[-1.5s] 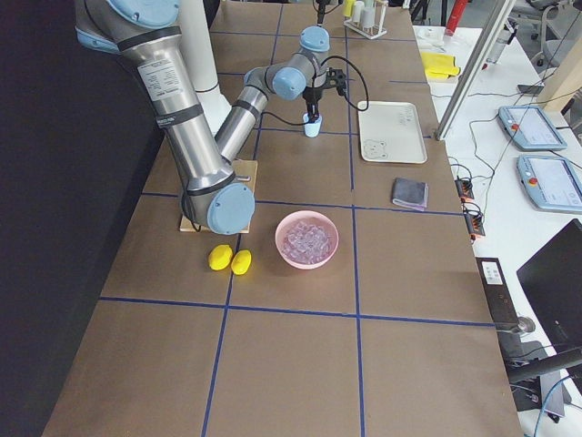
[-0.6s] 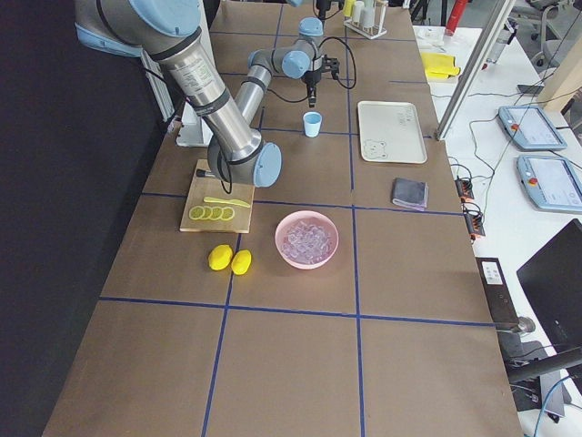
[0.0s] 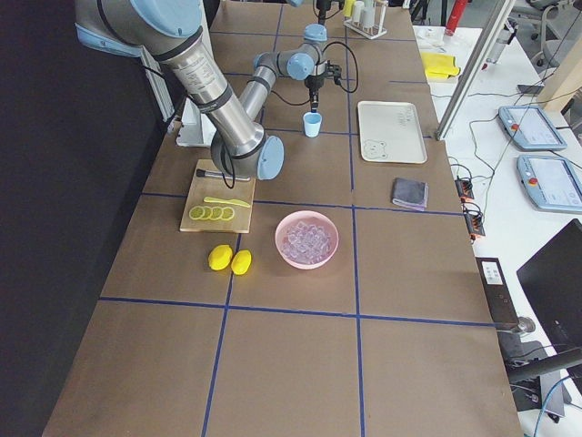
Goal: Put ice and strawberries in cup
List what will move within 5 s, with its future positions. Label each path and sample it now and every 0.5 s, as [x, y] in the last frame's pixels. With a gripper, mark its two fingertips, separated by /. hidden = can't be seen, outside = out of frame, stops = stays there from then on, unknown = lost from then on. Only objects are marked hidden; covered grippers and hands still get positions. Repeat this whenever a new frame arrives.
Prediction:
robot's left gripper: [319, 28]/[318, 36] [319, 28]/[318, 36] [319, 28]/[318, 36] [319, 28]/[318, 36] [318, 29]/[318, 37] [319, 37]/[319, 45] [317, 44]/[317, 52] [315, 44]/[315, 52] [311, 45]/[310, 54] stops
robot's right gripper: [313, 109]/[313, 112] [313, 111]/[313, 115] [313, 109]/[314, 115] [313, 107]/[314, 116] [316, 97]/[318, 111] [320, 94]/[322, 109] [321, 96]/[322, 111] [323, 102]/[325, 118] [332, 111]/[335, 128] [338, 120]/[342, 137] [339, 123]/[344, 139]

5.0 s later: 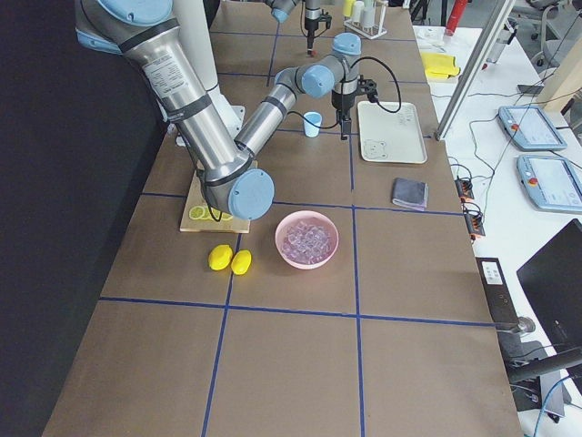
small red strawberry: [310, 54] [310, 54] [311, 54] [311, 54] [312, 52] [315, 50] [321, 47] [322, 58] [317, 78] [313, 93] [312, 102]
robot's left gripper: [310, 47]/[308, 55] [310, 48]/[309, 55] [310, 49]/[309, 55] [310, 51]/[310, 54] [311, 51]/[310, 54] [312, 49]/[311, 51] [317, 44]/[317, 47] [321, 61]/[322, 64] [315, 83]/[316, 85] [309, 92]/[310, 96] [310, 104]/[311, 108]
robot's right gripper: [339, 123]/[344, 139] [338, 124]/[343, 141] [338, 124]/[343, 141] [338, 125]/[342, 142] [338, 125]/[343, 142] [338, 124]/[343, 141] [344, 134]/[351, 151] [358, 172]/[369, 191] [370, 220]/[382, 247] [369, 260]/[380, 291] [364, 278]/[375, 309]

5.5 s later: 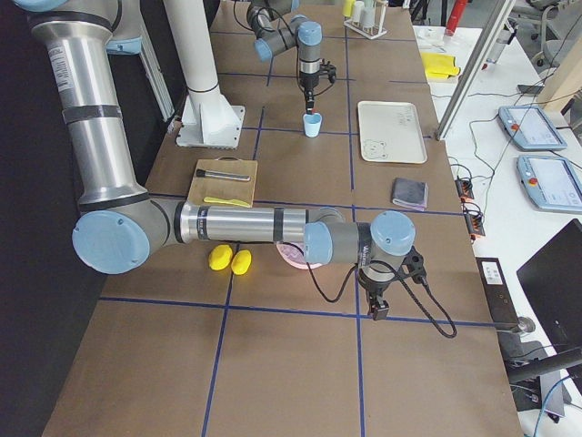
robot's left gripper: [308, 111]/[309, 114] [308, 111]/[308, 115] [307, 105]/[310, 117] [314, 99]/[316, 111] [328, 69]/[328, 81] [339, 33]/[338, 45] [340, 5]/[338, 15] outside/[335, 4] [334, 1]/[334, 9] [335, 2]/[334, 10] outside/[335, 0]

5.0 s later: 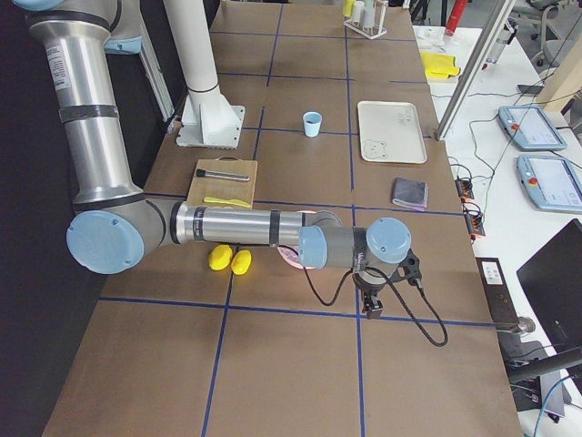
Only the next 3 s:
robot's right gripper: [356, 278]/[365, 310] [344, 289]/[350, 323] [352, 284]/[356, 319] stops

